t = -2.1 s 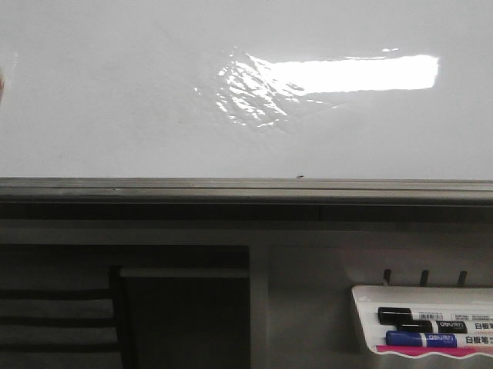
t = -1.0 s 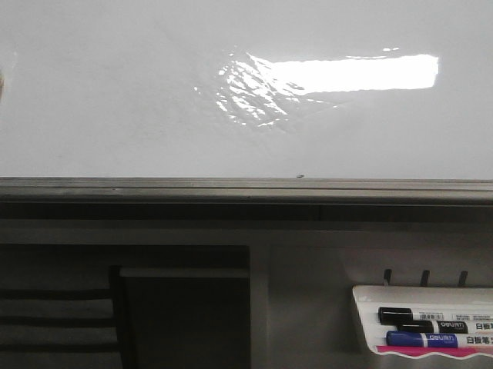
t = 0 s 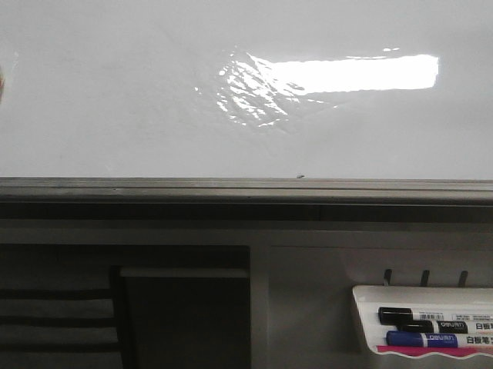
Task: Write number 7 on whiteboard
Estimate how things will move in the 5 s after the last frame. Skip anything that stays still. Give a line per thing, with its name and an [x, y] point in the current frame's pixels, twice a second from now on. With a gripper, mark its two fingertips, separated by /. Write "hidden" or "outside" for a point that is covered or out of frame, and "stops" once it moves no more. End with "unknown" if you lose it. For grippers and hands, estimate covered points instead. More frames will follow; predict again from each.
white marker with taped red magnet: [1, 83] [1, 83] [1, 83] [1, 83] [1, 83] [1, 83] [1, 83] [0, 81] [92, 85] [205, 64] [225, 59]
left gripper: outside outside outside outside outside outside outside outside [82, 128]/[72, 104] [159, 131]/[154, 92] [174, 130]/[169, 89]

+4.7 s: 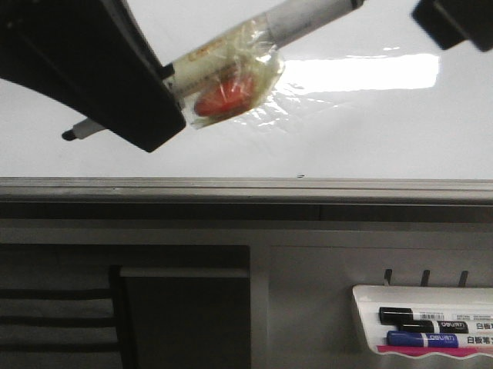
white marker with taped red magnet: [217, 67] [230, 54] [237, 47] [238, 46] [238, 46] [239, 46] [285, 42] [397, 34] [411, 40] [359, 55] [321, 70]
left gripper: [167, 138]/[162, 96] [178, 126]/[173, 84] [184, 118]/[180, 76] [186, 116]/[181, 75] [185, 110]/[184, 66] [184, 99]/[188, 53] [183, 93]/[190, 45] outside outside outside outside
right gripper: [471, 35]/[428, 32] [343, 35]/[341, 28] [280, 46]/[295, 32] [270, 50]/[285, 34] [270, 48]/[284, 34] [271, 48]/[285, 34] [317, 43]/[330, 32] [429, 33]/[440, 27] [435, 38]/[448, 35] [371, 53]/[387, 53] [323, 67]/[343, 70]

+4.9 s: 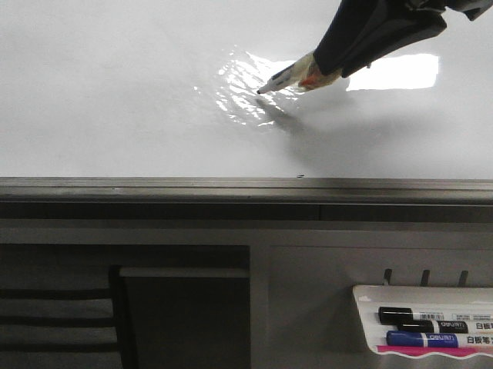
white marker with taped red magnet: [317, 68] [335, 77] [353, 87] [369, 117] [364, 67] [388, 30] [401, 19] [401, 18] [389, 18] [214, 47] [28, 79]
left gripper: outside outside outside outside [45, 38]/[19, 15] [239, 81]/[214, 51] [338, 99]/[321, 65] [339, 98]/[327, 62] [329, 97]/[317, 62] [184, 88]/[171, 94] [30, 79]/[17, 129]
right gripper: [320, 65]/[339, 68] [338, 75]/[358, 77] [357, 84]/[377, 87] [374, 115]/[396, 117] [384, 62]/[402, 61] [435, 22]/[448, 18] [457, 10]/[468, 5] [456, 9]/[468, 4] [469, 9]/[464, 16] outside outside

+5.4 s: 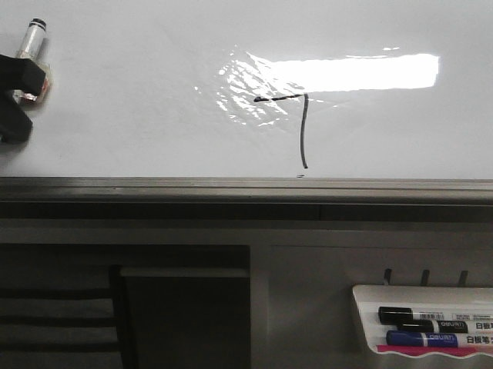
left gripper: [40, 83]/[26, 131] [46, 85]/[32, 131] [29, 85]/[32, 128] outside outside outside outside outside outside outside outside

